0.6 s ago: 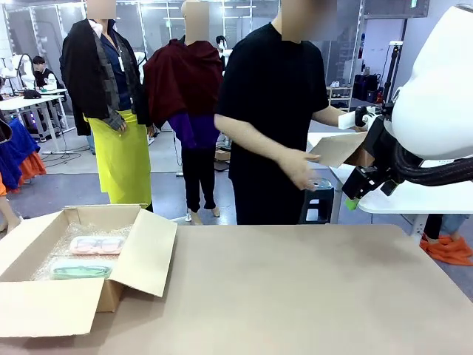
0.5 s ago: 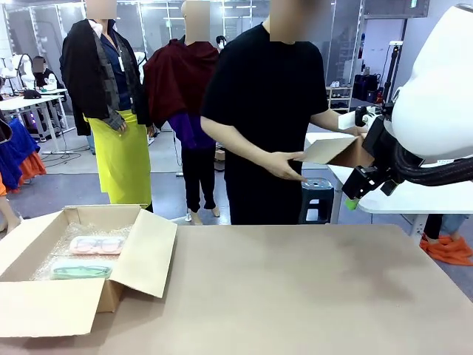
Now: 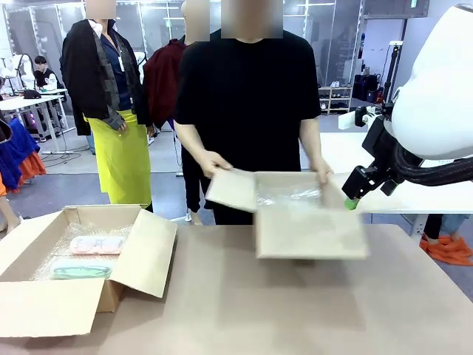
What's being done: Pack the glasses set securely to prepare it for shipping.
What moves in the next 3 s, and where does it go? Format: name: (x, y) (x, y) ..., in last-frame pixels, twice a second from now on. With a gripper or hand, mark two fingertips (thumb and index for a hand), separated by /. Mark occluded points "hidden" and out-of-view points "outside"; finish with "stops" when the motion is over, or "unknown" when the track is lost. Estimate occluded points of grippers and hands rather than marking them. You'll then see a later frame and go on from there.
open cardboard box lined with bubble wrap: (290, 214) (248, 247) (230, 261) stops
human hand on the left: (231, 167)/(221, 175) (195, 184)/(183, 183) (180, 198)/(169, 194) (178, 205)/(170, 204) (207, 207)/(200, 209) (256, 207)/(248, 212) (305, 207)/(296, 215)
human hand on the right: (323, 183)/(332, 180) (282, 204)/(291, 202) (267, 208)/(277, 211) (284, 206)/(290, 212) outside outside outside
robot's left gripper: outside outside outside (6, 169)/(4, 176) (29, 187)/(31, 177) (52, 212)/(56, 189) (54, 216)/(59, 193)

